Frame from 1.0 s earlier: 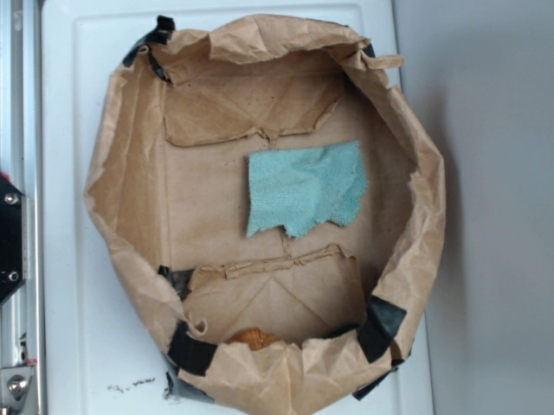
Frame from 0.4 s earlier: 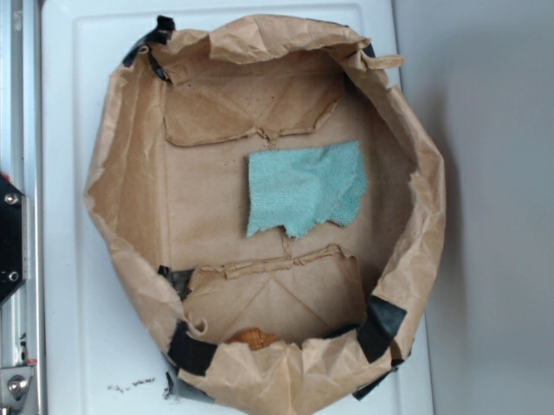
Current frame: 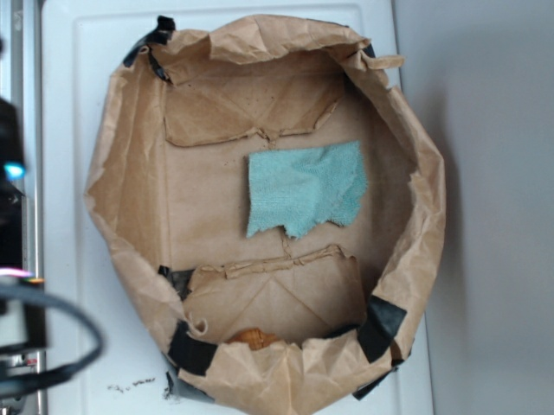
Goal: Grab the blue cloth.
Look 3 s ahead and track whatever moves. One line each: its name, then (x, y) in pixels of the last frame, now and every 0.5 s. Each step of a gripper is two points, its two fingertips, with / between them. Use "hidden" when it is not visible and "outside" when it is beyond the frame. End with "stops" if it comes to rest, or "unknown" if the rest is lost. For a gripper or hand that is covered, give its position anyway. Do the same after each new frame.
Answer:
black robot gripper: outside outside (261, 199)/(263, 300) (275, 189)/(277, 278) (297, 173)/(301, 242) (314, 163)/(319, 211) (309, 174)/(311, 197)

